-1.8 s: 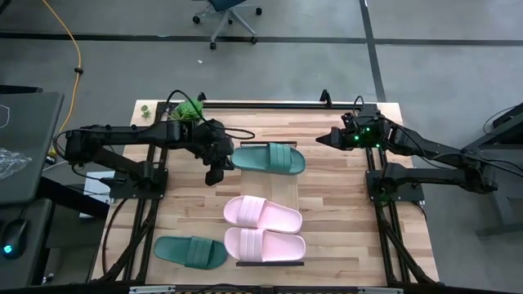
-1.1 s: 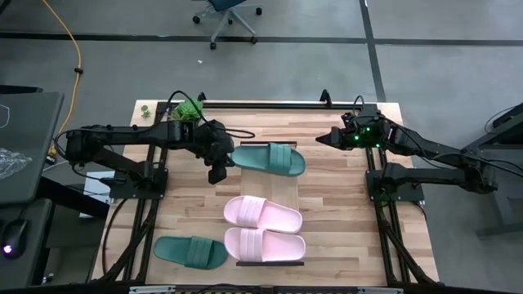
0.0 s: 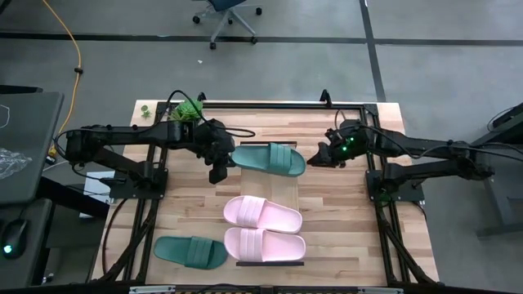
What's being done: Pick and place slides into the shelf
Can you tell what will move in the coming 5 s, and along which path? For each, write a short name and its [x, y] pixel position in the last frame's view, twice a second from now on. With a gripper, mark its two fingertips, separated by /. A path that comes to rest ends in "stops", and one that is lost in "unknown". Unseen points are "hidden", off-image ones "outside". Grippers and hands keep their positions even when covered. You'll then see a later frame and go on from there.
robot's left gripper: [235, 166]/[235, 166] [235, 166]/[235, 166] [235, 166]/[235, 166] [235, 165]/[235, 165] [235, 165]/[235, 165] [235, 167]/[235, 167] [233, 165]/[233, 165] [212, 175]/[212, 175] [203, 208]/[203, 208] [196, 238]/[200, 242] [193, 248]/[198, 253]
robot's right gripper: [307, 163]/[311, 165] [300, 165]/[305, 166] [298, 163]/[301, 164] [298, 159]/[300, 160] [298, 155]/[301, 156] [298, 150]/[303, 151] [308, 140]/[312, 141] [314, 139]/[318, 140] [314, 145]/[317, 144] [314, 151]/[316, 149] [314, 153]/[316, 151]

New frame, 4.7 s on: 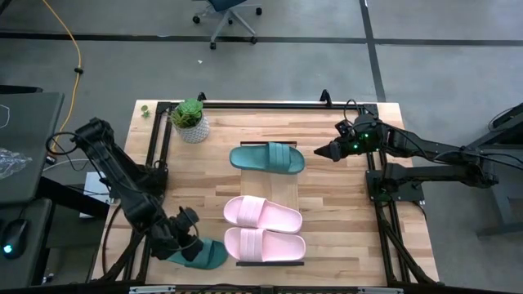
teal slide sandal: [190, 252] [190, 252] [190, 252] [190, 252] [190, 252] [193, 252] [194, 252] [194, 252] [187, 233] [178, 209] [174, 184]
robot's left gripper: [196, 245]/[201, 250] [188, 241]/[193, 246] [184, 236]/[186, 242] [183, 240]/[184, 244] [190, 246]/[191, 250] [196, 245]/[198, 249] [198, 247]/[199, 249] [199, 248]/[199, 248] [194, 242]/[194, 242] [187, 216]/[187, 216] [177, 180]/[177, 180]
robot's right gripper: [314, 152]/[316, 150] [314, 153]/[316, 151] [312, 141]/[314, 140] [312, 138]/[314, 137] [311, 141]/[314, 140] [311, 142]/[314, 141] [311, 143]/[314, 142] [311, 143]/[314, 142] [311, 144]/[314, 143] stops

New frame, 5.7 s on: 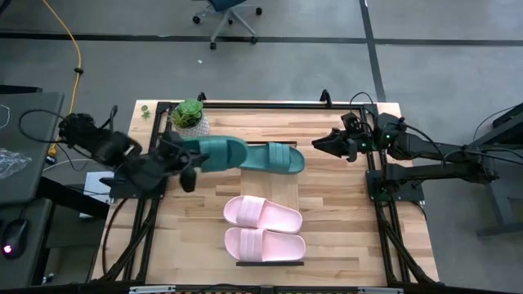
teal slide sandal: [205, 154] [241, 149] [256, 150] [258, 149] [259, 148] [263, 147] [271, 144] [283, 152] [285, 164] [288, 177] [292, 188]
robot's left gripper: [208, 154]/[208, 154] [243, 149]/[243, 149] [259, 150]/[259, 150] [261, 149]/[261, 149] [261, 148]/[261, 148] [261, 149]/[262, 152] [254, 138]/[257, 146] [242, 134]/[245, 141] [237, 138]/[239, 145] [234, 139]/[236, 146] [233, 140]/[235, 147]
robot's right gripper: [314, 146]/[312, 143] [313, 149]/[310, 146] [302, 149]/[299, 144] [289, 153]/[289, 147] [289, 151]/[290, 145] [290, 148]/[290, 148] [307, 144]/[307, 144] [319, 153]/[319, 153] [321, 168]/[321, 168] [320, 183]/[320, 183] [324, 196]/[324, 196]

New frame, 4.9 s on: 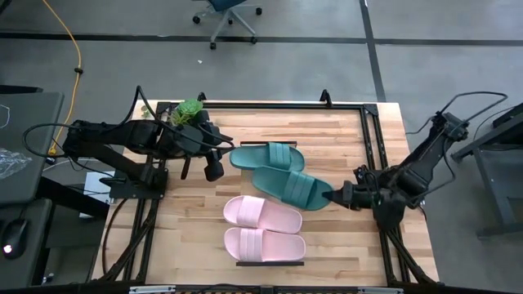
teal slide sandal: [292, 188] [293, 190] [291, 190] [286, 190] [284, 191] [286, 191] [285, 192] [285, 193] [285, 192] [283, 191] [280, 189]
robot's left gripper: [233, 140]/[235, 147] [231, 144]/[232, 151] [228, 164]/[229, 170] [223, 169]/[224, 176] [218, 187]/[217, 192] [224, 202]/[223, 204] [227, 203]/[226, 204] [222, 203]/[222, 203] [224, 206]/[224, 207] stops
robot's right gripper: [323, 194]/[323, 194] [324, 197]/[324, 197] [321, 199]/[321, 199] [318, 197]/[319, 197] [313, 193]/[313, 194] [316, 200]/[316, 200] [316, 199]/[316, 199] [316, 200]/[317, 200] [316, 199]/[316, 199] [314, 196]/[314, 196] [310, 193]/[310, 194]

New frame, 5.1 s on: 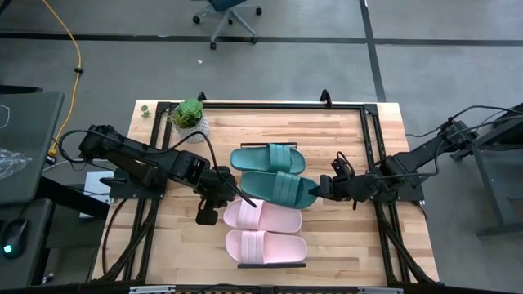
robot's right gripper: [310, 193]/[311, 193] [303, 191]/[304, 192] [305, 191]/[305, 191] [304, 188]/[304, 188] [301, 188]/[302, 188] [301, 188]/[302, 188] [301, 187]/[302, 187] [300, 185]/[303, 186] [301, 184]/[305, 185] [304, 177]/[309, 179] [314, 178]/[317, 179]

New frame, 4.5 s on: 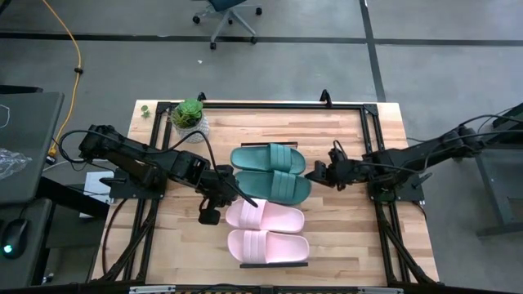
robot's left gripper: [230, 204]/[230, 205] [230, 204]/[230, 204] [230, 204]/[230, 204] [230, 204]/[230, 205] [230, 204]/[230, 204] [224, 201]/[224, 201] [216, 202]/[216, 203] [220, 210]/[220, 210] [224, 210]/[223, 210] [228, 209]/[227, 209] [219, 205]/[218, 206]
robot's right gripper: [304, 177]/[309, 179] [314, 178]/[317, 179] [314, 184]/[314, 184] [312, 185]/[312, 185] stops

